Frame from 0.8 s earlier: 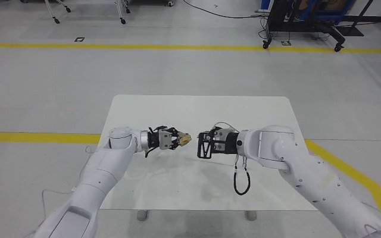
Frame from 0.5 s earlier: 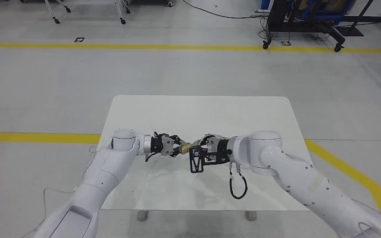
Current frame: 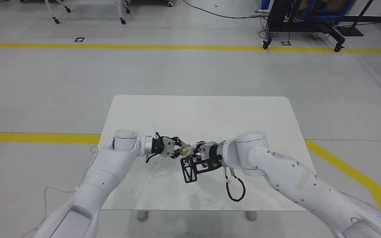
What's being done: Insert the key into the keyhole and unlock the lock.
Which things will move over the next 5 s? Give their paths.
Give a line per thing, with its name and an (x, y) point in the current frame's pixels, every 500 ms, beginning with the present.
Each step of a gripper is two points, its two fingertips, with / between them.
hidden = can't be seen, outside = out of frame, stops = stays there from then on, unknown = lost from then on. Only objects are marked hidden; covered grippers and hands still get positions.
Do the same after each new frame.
brass padlock: (184, 151) (185, 151) (185, 150) (186, 150) (186, 149) (184, 138) (184, 133) (185, 133) (186, 134) (185, 132) (183, 127)
robot's left gripper: (192, 148)/(193, 148) (193, 149)/(193, 149) (193, 150)/(193, 150) (193, 150)/(193, 149) (193, 148)/(193, 148) (191, 134)/(191, 134) (190, 130)/(190, 129) (191, 129)/(191, 128) (192, 131)/(192, 130) (190, 126)/(190, 125) (187, 120)/(187, 119)
robot's right gripper: (190, 154)/(190, 154) (192, 152)/(192, 152) (191, 151)/(191, 151) (189, 153)/(189, 153) (192, 159)/(188, 135) (192, 159)/(191, 121) (183, 162)/(183, 145) (188, 143)/(188, 143) (188, 143)/(188, 143) (186, 138)/(187, 137) (195, 142)/(198, 125)

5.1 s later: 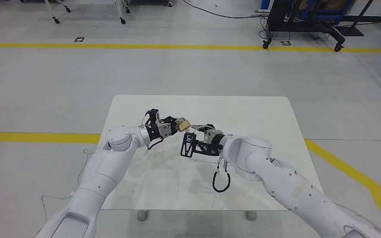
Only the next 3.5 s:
brass padlock: (182, 126) (182, 126) (182, 126) (184, 125) (188, 124) (195, 132) (207, 151) (204, 149)
small silver key: (190, 129) hidden hidden hidden (197, 127) (204, 137) (213, 157) (206, 157)
robot's left gripper: (187, 121)/(187, 120) (188, 123)/(188, 123) (189, 123)/(189, 123) (189, 120)/(189, 120) (189, 119)/(189, 118) (195, 128)/(195, 128) (206, 147)/(206, 146) (199, 133)/(208, 115)
robot's right gripper: (193, 141)/(197, 124) (188, 140)/(191, 126) (188, 133)/(188, 131) (194, 127)/(194, 127) (196, 127)/(196, 127) (213, 126)/(237, 103) (225, 124)/(253, 100) (225, 124)/(253, 100)

